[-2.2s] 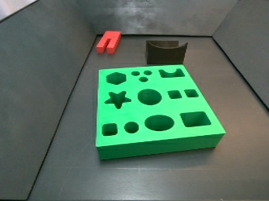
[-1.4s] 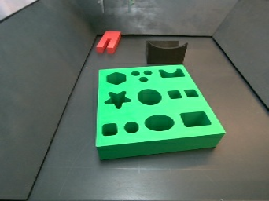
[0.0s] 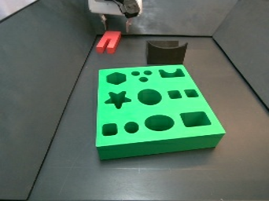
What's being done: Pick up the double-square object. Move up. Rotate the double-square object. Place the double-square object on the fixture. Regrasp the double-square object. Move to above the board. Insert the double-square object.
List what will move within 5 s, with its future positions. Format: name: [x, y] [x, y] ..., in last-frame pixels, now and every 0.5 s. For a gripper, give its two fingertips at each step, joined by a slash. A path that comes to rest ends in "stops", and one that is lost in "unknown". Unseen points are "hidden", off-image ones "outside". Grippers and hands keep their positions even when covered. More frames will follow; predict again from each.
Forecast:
red double-square object: [109, 42] [109, 42] [109, 42] [108, 42] [106, 42] [106, 42] [105, 40] [105, 31] [115, 25] stops
gripper: [127, 31]/[108, 29] [127, 32]/[109, 31] [127, 33]/[108, 33] [118, 40]/[99, 38] [113, 43]/[104, 43] [112, 43]/[104, 42] [112, 41]/[104, 41] [113, 32]/[103, 32] [124, 26]/[114, 27] [125, 27]/[115, 26] [124, 28]/[116, 26]

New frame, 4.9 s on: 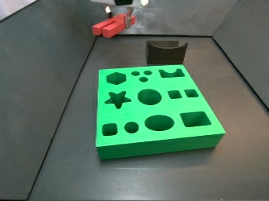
red double-square object: [115, 25] [114, 25] [113, 24] [113, 23] [113, 22] [115, 22] [118, 22] [119, 22] [119, 22] [119, 30] [119, 38]
gripper: [125, 27]/[116, 26] [123, 28]/[117, 25] [122, 28]/[119, 25] [120, 29]/[120, 25] [118, 29]/[122, 25] [116, 28]/[124, 25] [115, 28]/[125, 25] [115, 27]/[125, 26] [115, 27]/[125, 27] [115, 40]/[125, 39] [111, 50]/[130, 49]

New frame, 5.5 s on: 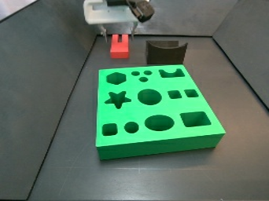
gripper: [110, 42]/[132, 41] [108, 28]/[132, 26] [108, 27]/[131, 23] [109, 29]/[129, 22] [112, 30]/[126, 22] [116, 30]/[123, 21] [120, 30]/[119, 21] [124, 29]/[115, 22] [128, 28]/[112, 23] [130, 27]/[109, 24] [131, 25]/[108, 26]

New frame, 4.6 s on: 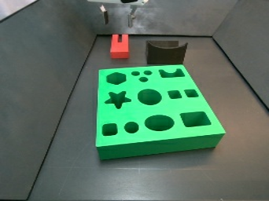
red double-square object: [120, 47] [120, 47] [120, 47] [120, 47] [120, 46] [119, 39] [118, 28] [117, 14] [116, 3] [125, 5] [138, 11]
gripper: [131, 26]/[109, 24] [131, 25]/[108, 26] [131, 31]/[107, 32] [131, 44]/[109, 45] [126, 51]/[114, 51] [125, 43]/[115, 43] [125, 32]/[115, 33] [125, 16]/[114, 17] outside/[112, 1] [134, 10]/[122, 10] [146, 16]/[134, 17]

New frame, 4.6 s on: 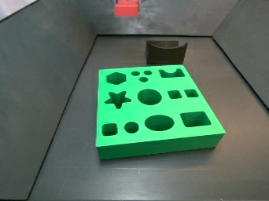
red double-square object: [127, 6] [141, 13] [158, 10] [169, 6] [171, 5] [169, 7] [170, 18] [167, 44] stops
gripper: [136, 11]/[124, 12] [148, 17]/[136, 17] [161, 19]/[149, 19] [180, 10]/[166, 11] [180, 9]/[166, 9] [180, 8]/[166, 8] [178, 24]/[164, 23] [175, 44]/[163, 43] [186, 33]/[157, 32] [192, 7]/[160, 6] outside

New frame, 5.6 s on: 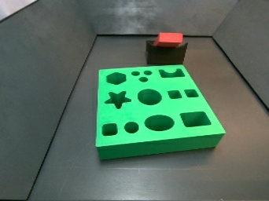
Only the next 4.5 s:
red double-square object: [166, 45] [166, 45] [166, 45] [166, 45] [166, 45] [166, 45] [166, 45] [166, 45] [165, 45] [163, 23]
gripper: outside outside outside outside outside outside [189, 13]/[159, 13] [185, 33]/[158, 33] [176, 40]/[164, 40] [172, 22]/[158, 23]

